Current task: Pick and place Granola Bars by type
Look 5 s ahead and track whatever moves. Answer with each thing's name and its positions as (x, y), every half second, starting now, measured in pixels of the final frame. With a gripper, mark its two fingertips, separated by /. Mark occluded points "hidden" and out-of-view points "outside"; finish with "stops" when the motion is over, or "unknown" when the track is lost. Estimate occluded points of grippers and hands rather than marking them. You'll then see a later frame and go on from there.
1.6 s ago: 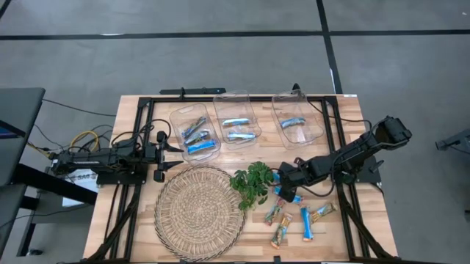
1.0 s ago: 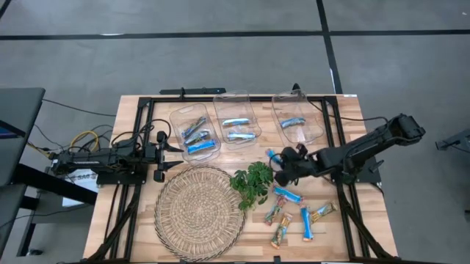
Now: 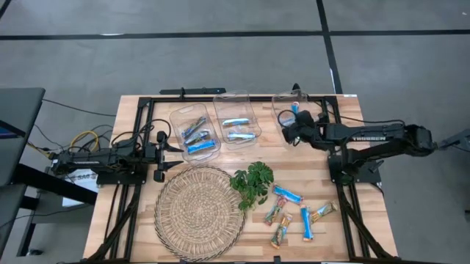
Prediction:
blue granola bar: (295, 117) (295, 121) (296, 126) (296, 126) (296, 126) (296, 126) (296, 126) (296, 126) (296, 126) (296, 126) hidden
blue granola bar: (288, 194) (288, 194) (288, 194) (288, 194) (288, 194) (288, 194) (287, 194) (285, 189) (279, 167) (280, 137) (290, 115)
robot's right gripper: (297, 119)/(298, 118) (295, 121)/(299, 119) (287, 120)/(296, 115) (276, 163)/(280, 153) (286, 194)/(288, 184) (295, 202)/(297, 192) (294, 201)/(296, 193) (290, 197)/(291, 196) (280, 175)/(281, 174) (276, 143)/(277, 142) (293, 121)/(294, 120)

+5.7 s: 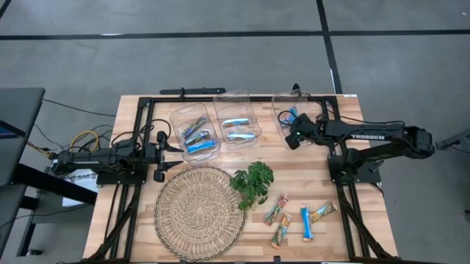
red and green granola bar: (276, 210) (276, 210) (276, 210) (276, 210) (276, 210) (276, 210) (276, 210) (276, 210) (277, 210) hidden (267, 200)
robot's right gripper: (298, 129)/(299, 128) (294, 128)/(302, 123) (280, 148)/(285, 140) (284, 190)/(283, 180) (284, 206)/(278, 196) (284, 208)/(277, 200) (281, 212)/(273, 205) (280, 214)/(273, 206) (277, 214)/(274, 210) (273, 208)/(272, 207) (263, 208)/(263, 207)

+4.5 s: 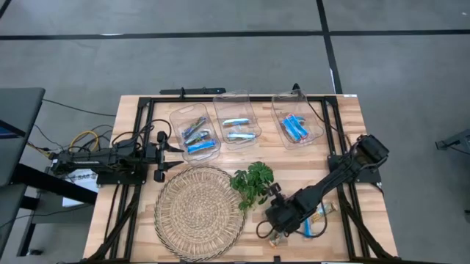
red and green granola bar: hidden (267, 200) (267, 176) (265, 118) (285, 103) (286, 112) stops
robot's right gripper: (273, 208)/(272, 207) (263, 208)/(263, 207) (256, 183)/(256, 182) (256, 116)/(257, 115) (288, 96)/(289, 95) (294, 106)/(295, 105) (293, 107)/(297, 105) (275, 124)/(279, 118) (276, 186)/(273, 178) (288, 222)/(283, 215) (287, 229)/(281, 222)

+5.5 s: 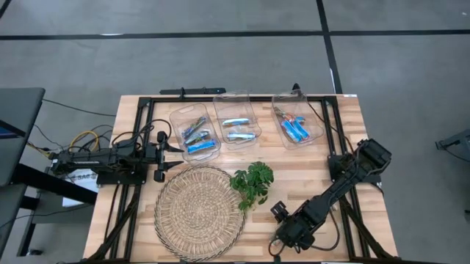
gold and green granola bar: (281, 232) (281, 232) (273, 232) (253, 230) (241, 207) (233, 155) (234, 132) (237, 117) (238, 115) (237, 121) (237, 126)
robot's right gripper: (287, 234)/(279, 224) (284, 233)/(279, 226) (275, 234)/(273, 232) (255, 232)/(253, 230) (242, 208)/(241, 205) (229, 158)/(229, 155) (239, 107)/(240, 104) (238, 110)/(240, 107) (241, 117)/(242, 113) (239, 124)/(242, 115) (243, 174)/(241, 163)

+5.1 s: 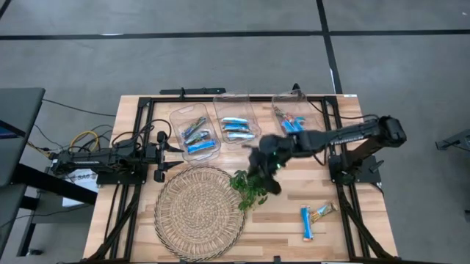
blue granola bar: (306, 223) (306, 223) (306, 223) (306, 223) (306, 223) (305, 224) (299, 231) (272, 235) (238, 214) (220, 167) (224, 122)
robot's right gripper: (249, 189)/(246, 179) (279, 222)/(283, 214) (299, 222)/(306, 216) (302, 222)/(311, 218) (303, 224)/(311, 220) (304, 221)/(307, 220) (295, 230)/(295, 230) (275, 240)/(275, 240) (236, 226)/(236, 226) (207, 166)/(207, 166) (229, 117)/(229, 117)

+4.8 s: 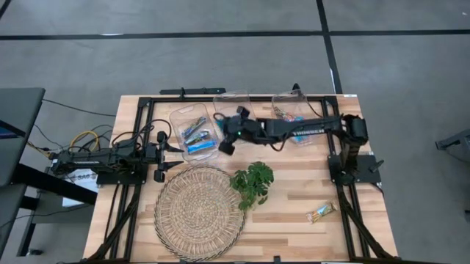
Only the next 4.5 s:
blue granola bar: (222, 125) (227, 116) stops
robot's right gripper: (220, 127)/(220, 127) (233, 111)/(233, 111) (232, 115)/(236, 108) (227, 179)/(224, 171) (261, 224)/(259, 217) (296, 213)/(297, 203) (317, 212)/(315, 202) (326, 217)/(322, 209) (323, 215)/(321, 209) (305, 224)/(304, 221)

